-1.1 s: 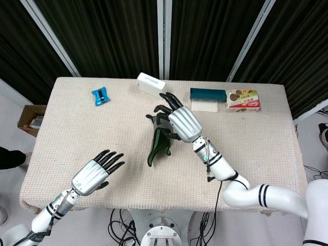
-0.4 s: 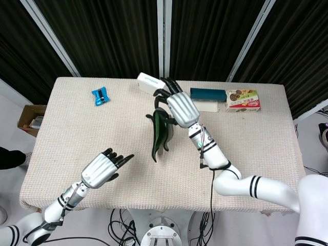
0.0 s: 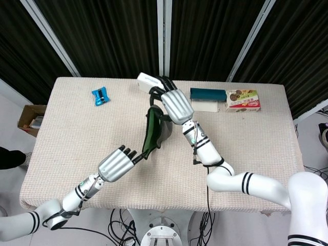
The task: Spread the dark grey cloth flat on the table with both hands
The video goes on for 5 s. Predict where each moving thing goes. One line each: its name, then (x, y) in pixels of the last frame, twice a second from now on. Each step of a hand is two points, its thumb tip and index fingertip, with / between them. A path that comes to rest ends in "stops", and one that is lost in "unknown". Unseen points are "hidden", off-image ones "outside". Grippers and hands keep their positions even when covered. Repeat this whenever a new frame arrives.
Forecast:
dark grey and green cloth: (157, 130) (157, 131) (159, 131) (162, 127) (159, 113) (155, 123) (157, 144) (159, 153) (159, 157) (160, 162) (162, 164)
left robot hand: (135, 165)/(147, 152) (144, 157)/(150, 149) (147, 159)/(150, 151) (142, 152)/(144, 145) (127, 130)/(128, 122) (120, 140)/(121, 133) (124, 169)/(125, 163) (125, 179)/(126, 174) (115, 181)/(119, 172) (95, 172)/(101, 158) (74, 156)/(82, 136)
right robot hand: (160, 118)/(152, 105) (160, 119)/(152, 106) (167, 120)/(159, 107) (177, 116)/(170, 103) (181, 101)/(175, 88) (185, 120)/(178, 108) (189, 152)/(183, 144) (189, 169)/(183, 163) (186, 176)/(181, 172) (190, 186)/(182, 178) (200, 188)/(185, 167)

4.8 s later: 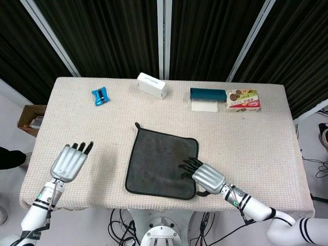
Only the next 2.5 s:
left robot hand: (85, 158)/(92, 142) (58, 154)/(66, 125) (62, 153)/(65, 126) (63, 157)/(67, 129) (64, 159)/(68, 132) (58, 158)/(59, 131)
right robot hand: (196, 193)/(182, 177) (206, 181)/(191, 152) (211, 157)/(203, 140) (202, 152)/(196, 143) (199, 147)/(195, 143) (214, 140)/(209, 130)

